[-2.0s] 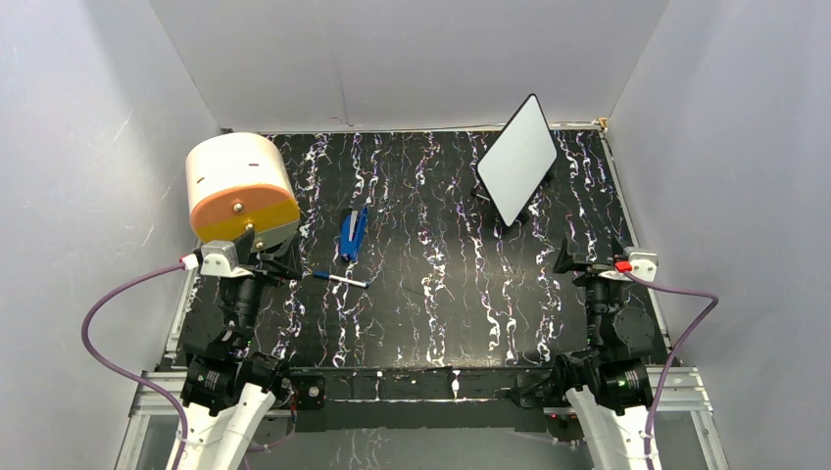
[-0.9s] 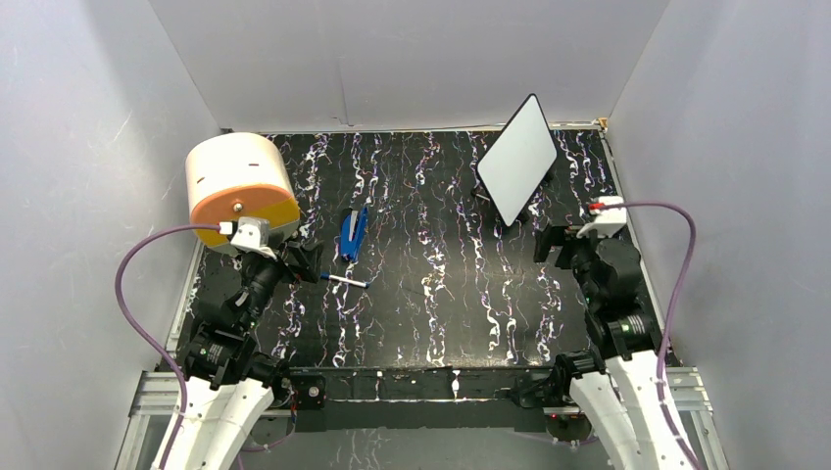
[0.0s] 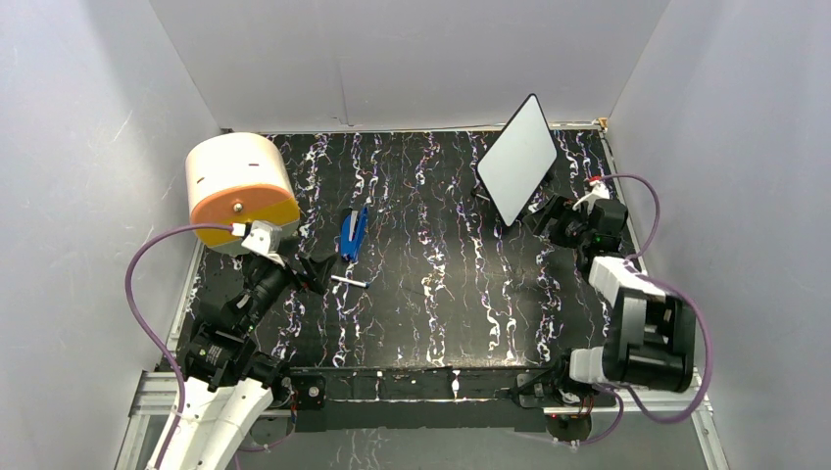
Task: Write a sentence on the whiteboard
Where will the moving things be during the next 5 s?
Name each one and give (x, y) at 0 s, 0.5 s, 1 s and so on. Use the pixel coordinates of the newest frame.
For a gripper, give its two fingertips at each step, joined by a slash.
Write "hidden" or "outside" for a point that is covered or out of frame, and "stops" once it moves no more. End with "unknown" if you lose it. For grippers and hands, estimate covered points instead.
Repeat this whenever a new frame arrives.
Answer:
small whiteboard: (517, 160) (517, 160) (515, 158) (513, 157) (513, 157) (511, 158) (508, 159) (497, 165) (471, 183) (449, 206) (448, 215)
robot's left gripper: (301, 236)/(338, 251) (303, 237)/(339, 251) (306, 237)/(342, 252) (307, 237)/(342, 252) (308, 237)/(343, 253) (309, 238)/(344, 253) (309, 238)/(344, 253) (307, 237)/(342, 251) (297, 234)/(334, 242) stops
robot's right gripper: (526, 217)/(550, 225) (524, 204)/(539, 209) (515, 209)/(525, 213) (494, 219)/(506, 221) (510, 205)/(525, 207) (498, 209)/(511, 209) (487, 217)/(496, 216) (479, 217)/(486, 215) (451, 241)/(457, 238) (433, 267)/(439, 264) (430, 275)/(436, 272)

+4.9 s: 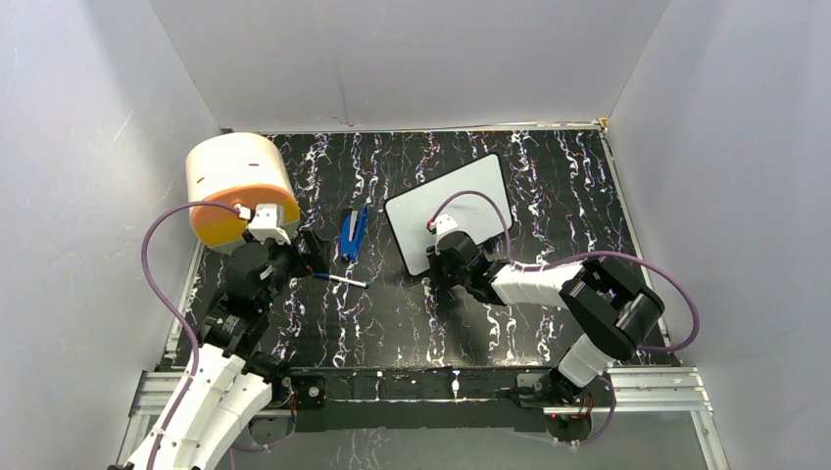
white marker pen: (343, 279) (343, 279) (343, 279) (343, 279) (343, 279) (339, 284) (335, 291) (334, 292) (338, 293) (347, 273) (359, 239)
blue marker cap: (321, 274) (321, 274) (321, 274) hidden hidden hidden hidden hidden hidden (343, 240) (346, 214)
robot's left gripper: (292, 240)/(330, 239) (303, 256)/(338, 249) (308, 272)/(339, 259) (318, 271)/(338, 261) (325, 279)/(343, 271) (328, 282)/(337, 279) (325, 291)/(336, 287) (323, 287)/(332, 283) (334, 282)/(335, 281) (343, 260)/(345, 259) (351, 220)/(352, 219)
robot's right gripper: (431, 274)/(437, 271) (431, 281)/(440, 277) (433, 277)/(461, 264) (453, 263)/(487, 248) (459, 262)/(494, 247) (459, 261)/(494, 245) (456, 264)/(490, 247) (454, 267)/(487, 249) (455, 262)/(489, 246) (442, 269)/(473, 249) (424, 270)/(450, 246)

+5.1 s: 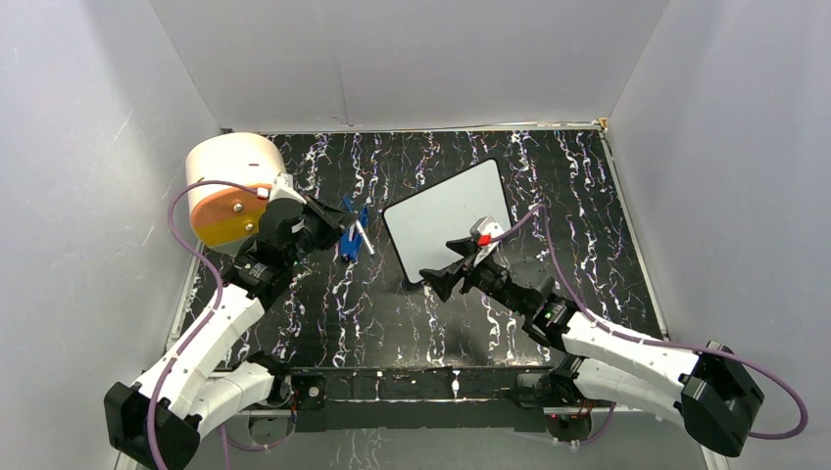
white marker pen: (361, 231) (379, 216) (400, 207) (408, 206) (412, 207) (421, 217) (433, 230) (435, 252) (436, 260) (433, 262) (428, 266)
blue marker cap: (347, 205) (362, 190) (383, 179) (389, 183) (391, 188) (400, 203) (412, 222) (413, 249) (412, 258) hidden hidden
robot's left gripper: (354, 215)/(355, 214) (369, 198)/(369, 196) (392, 193)/(392, 192) (400, 194)/(401, 193) (401, 194)/(402, 193) (379, 209)/(396, 201) (373, 216)/(398, 232) (405, 242)/(415, 266) (416, 257)/(418, 268) (417, 261)/(418, 272) (415, 269)/(416, 273)
robot's right gripper: (420, 268)/(446, 242) (404, 249)/(426, 223) (401, 222)/(421, 205) (406, 212)/(416, 205) (409, 209)/(412, 207) (412, 220)/(415, 217) (438, 235)/(440, 232) (440, 255)/(441, 251) (440, 263)/(441, 260) (439, 266)/(440, 262) (435, 268)/(436, 265)

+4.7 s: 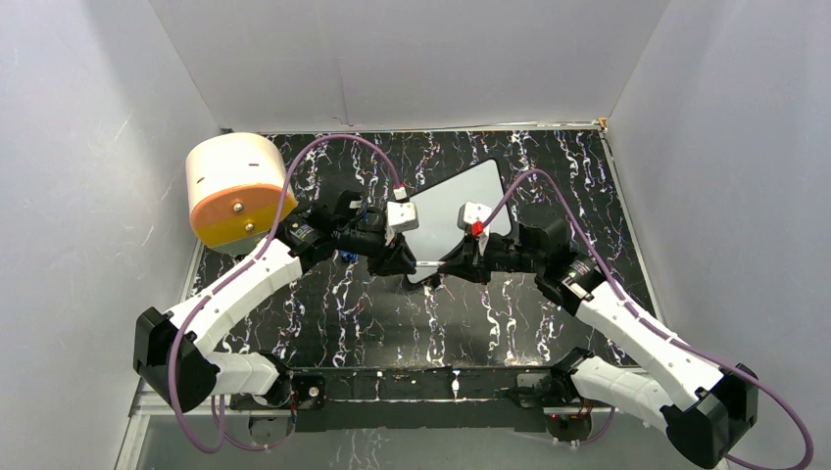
white marker pen: (432, 264) (425, 267) (422, 269) (421, 270) (421, 270) (421, 271) (421, 271) (421, 271) (424, 269) (439, 261) (458, 250)
robot's left gripper: (417, 264)/(417, 271) (412, 276)/(412, 280) (410, 276)/(411, 280) (411, 276)/(411, 280) (411, 277)/(412, 282) (412, 278)/(412, 282) (411, 279)/(411, 283) (410, 278)/(411, 282) (412, 274)/(412, 278) (404, 265)/(405, 269) (392, 250)/(394, 253)
robot's right gripper: (437, 266)/(438, 262) (430, 269)/(434, 255) (424, 269)/(430, 254) (425, 271)/(429, 260) (424, 271)/(427, 262) (423, 270)/(425, 265) (423, 272)/(424, 268) (424, 273)/(424, 269) (427, 268)/(428, 265) (444, 263)/(445, 259) (462, 250)/(464, 247)

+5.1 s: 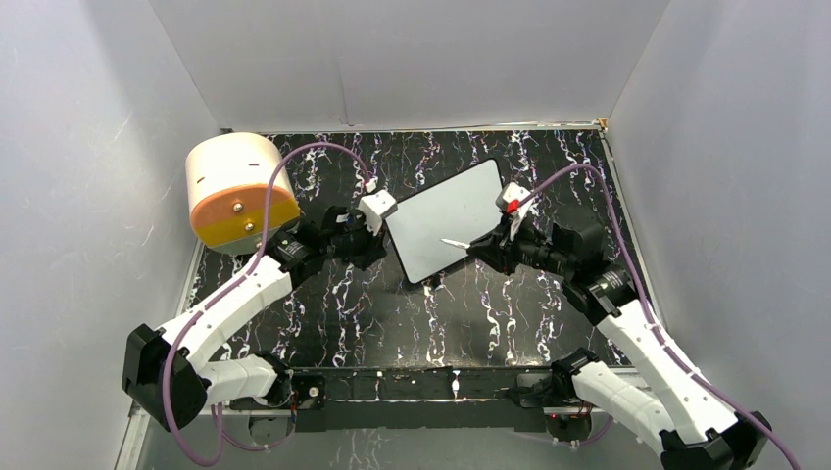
white marker pen: (464, 247) (475, 238) (481, 237) (483, 238) (482, 238) (481, 239) (480, 241) (475, 242) (467, 242) (460, 246) (444, 256)
robot's left gripper: (384, 249)/(386, 252) (356, 266)/(360, 267) (348, 278)/(352, 278) (345, 280)/(351, 279) (334, 276)/(354, 274) (329, 230)/(355, 229) (361, 195)/(384, 202) (391, 189)/(403, 195) (405, 201)/(408, 203) (408, 206)/(409, 207) (415, 216)/(416, 217)
robot's right gripper: (467, 247)/(469, 244) (480, 240)/(483, 237) (485, 239)/(488, 236) (485, 239)/(488, 236) (485, 240)/(488, 237) (482, 241)/(486, 238) (481, 244)/(484, 241) (477, 244)/(480, 241) (468, 245)/(470, 242) (460, 247)/(463, 244) (444, 258)/(447, 254)

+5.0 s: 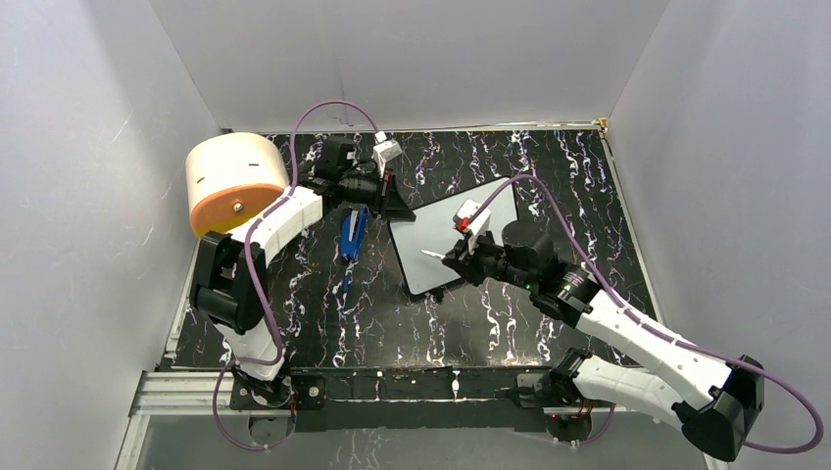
white marker pen: (443, 257) (442, 255) (440, 252) (436, 252) (429, 252) (422, 253) (417, 254) (414, 252) stops
robot's left gripper: (416, 217)/(416, 217) (411, 209)/(414, 212) (397, 212)/(402, 216) (398, 221)/(403, 225) stops
robot's right gripper: (443, 258)/(445, 254) (440, 257)/(443, 253) (438, 253)/(441, 249) (434, 253)/(437, 249) (427, 252)/(430, 249) (424, 254)/(427, 251) (416, 251)/(419, 248) (412, 246)/(415, 243) stops

